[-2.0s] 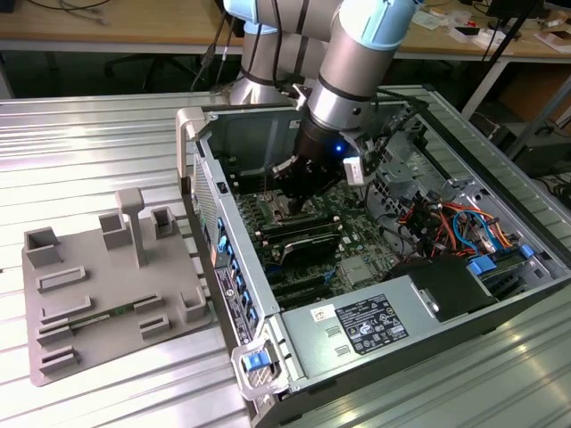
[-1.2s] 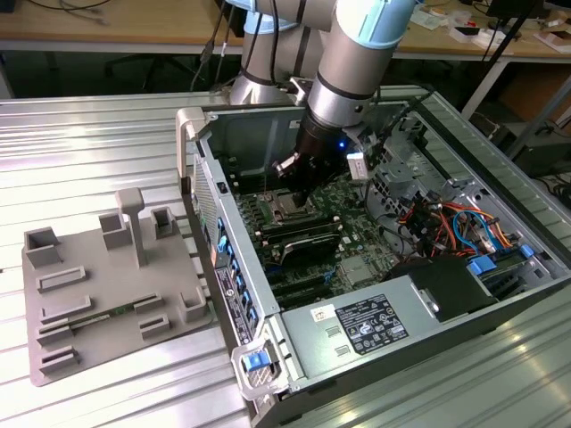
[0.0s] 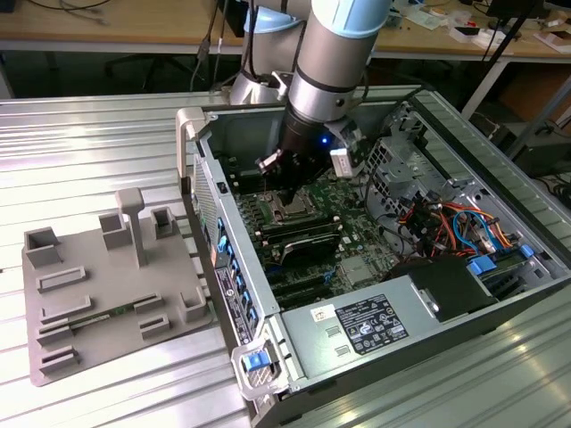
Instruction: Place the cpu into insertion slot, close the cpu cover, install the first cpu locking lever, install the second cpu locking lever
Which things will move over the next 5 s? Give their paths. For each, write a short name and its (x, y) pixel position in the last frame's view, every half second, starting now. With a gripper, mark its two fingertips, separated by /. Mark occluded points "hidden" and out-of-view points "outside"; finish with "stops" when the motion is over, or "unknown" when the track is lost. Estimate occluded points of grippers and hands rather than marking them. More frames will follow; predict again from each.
gripper: (285, 199)/(285, 199) (285, 193)/(285, 194) (278, 190)/(278, 191) (268, 184)/(267, 184) (262, 177)/(261, 177) (259, 173)/(259, 173) (257, 169)/(257, 169) (258, 170)/(257, 170) (260, 170)/(260, 170) (265, 170)/(265, 170) (268, 170)/(267, 170)

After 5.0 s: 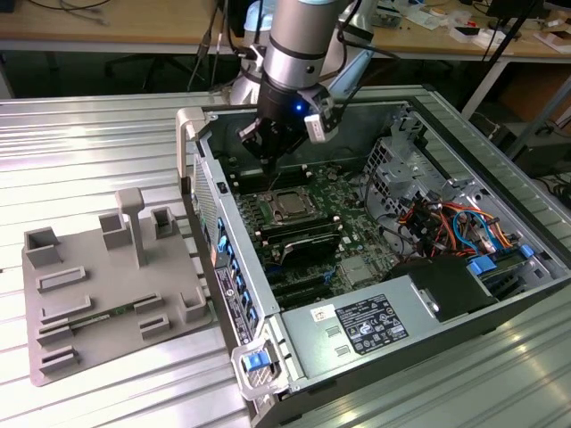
first metal cpu locking lever: (274, 181) (275, 181) (276, 181) (277, 181) (279, 182) (281, 183) (282, 184) (283, 186) stops
gripper: (268, 170)/(267, 170) (269, 172)/(269, 173) (270, 175)/(269, 175) (271, 178)/(271, 178) (273, 180)/(272, 180) (274, 181)/(274, 181) (276, 182)/(276, 182) (278, 183)/(278, 183) (279, 184)/(279, 184) (282, 185)/(281, 185) (285, 185)/(285, 185)

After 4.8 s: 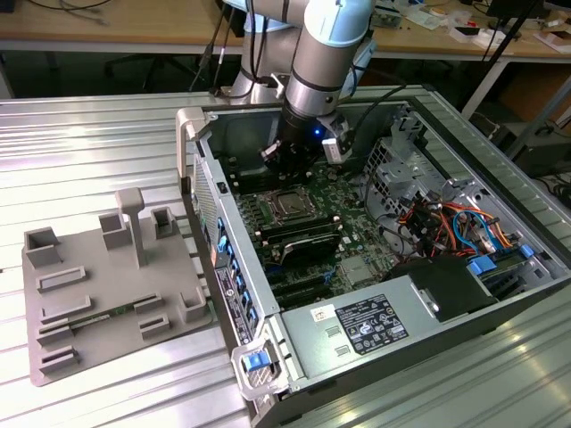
gripper: (284, 185)/(284, 185) (287, 185)/(287, 185) (290, 185)/(289, 185) (291, 185)/(290, 185) (292, 186)/(291, 186) (293, 187)/(293, 187) (294, 187)/(293, 187) (293, 186)/(293, 186) (294, 184)/(294, 184) (296, 187)/(296, 187) (302, 199)/(302, 199)

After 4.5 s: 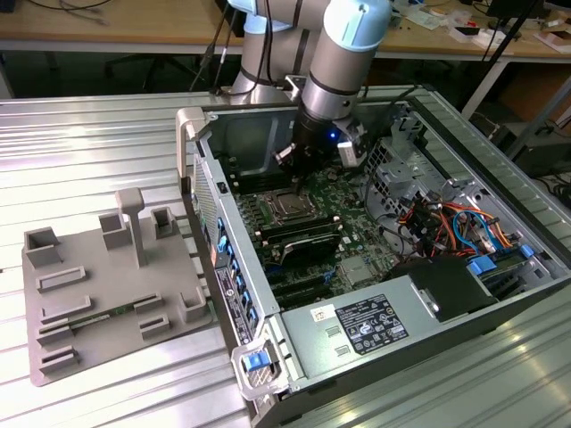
gripper: (296, 187)/(296, 187) (302, 199)/(302, 199) (305, 201)/(305, 201) (308, 193)/(308, 193) (309, 190)/(309, 191) (309, 190)/(309, 191) (309, 190)/(309, 191) (311, 193)/(311, 193) (314, 197)/(313, 197) (315, 200)/(314, 200) (317, 203)/(317, 204)

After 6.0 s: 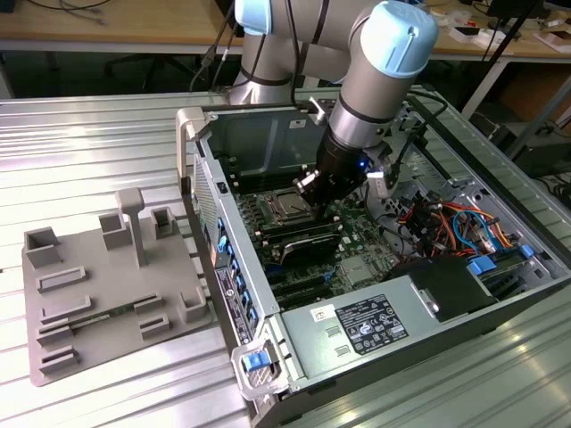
gripper: (316, 213)/(316, 214) (313, 216)/(313, 216) (307, 217)/(306, 217) (302, 218)/(301, 219) (296, 220)/(295, 221) (290, 222)/(289, 222) (285, 223)/(285, 224) (280, 225)/(280, 225) (278, 225)/(277, 225) stops

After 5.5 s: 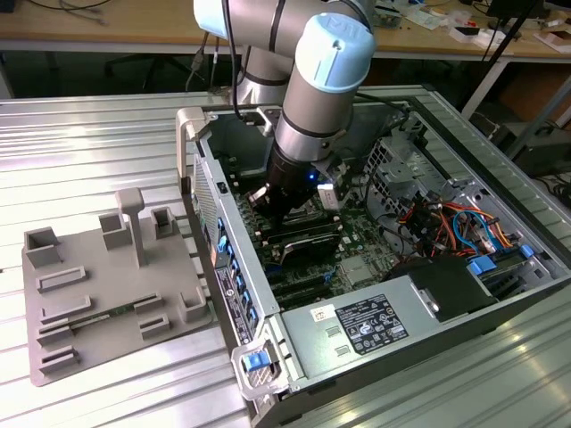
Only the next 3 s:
gripper: (274, 223)/(274, 223) (275, 221)/(275, 221) (283, 219)/(283, 219) (298, 215)/(297, 216) (301, 209)/(301, 209) (303, 203)/(302, 203) (303, 201)/(303, 201)

